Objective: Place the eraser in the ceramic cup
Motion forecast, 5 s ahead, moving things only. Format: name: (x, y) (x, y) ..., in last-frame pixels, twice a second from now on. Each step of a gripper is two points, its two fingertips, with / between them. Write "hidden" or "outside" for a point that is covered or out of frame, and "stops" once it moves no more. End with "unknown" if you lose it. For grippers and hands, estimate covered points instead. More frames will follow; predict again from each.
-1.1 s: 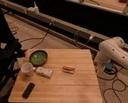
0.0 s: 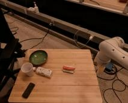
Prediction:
robot's right gripper: (98, 73)/(95, 61) (98, 73)/(95, 61) (98, 73)/(95, 61) (92, 72)/(89, 60) (72, 77)/(66, 66) (67, 80)/(61, 68) (60, 82)/(54, 70) (49, 86)/(43, 75) (40, 90)/(32, 80) (40, 90)/(33, 79) (38, 90)/(30, 81)

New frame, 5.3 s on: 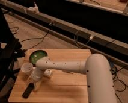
black eraser: (29, 90) (28, 90) (31, 90) (37, 84) (38, 73) (38, 73) (39, 67) (34, 63) (28, 62) (26, 64) (28, 68)
robot's right gripper: (35, 91)/(27, 82) (33, 91)/(25, 83) (35, 88)/(33, 85) (41, 82)/(41, 81) (43, 71)/(42, 70) (43, 71)/(43, 70) (43, 65)/(43, 64) (39, 61)/(39, 60) (34, 63)/(31, 57) (34, 67)/(27, 56) (35, 67)/(28, 57)

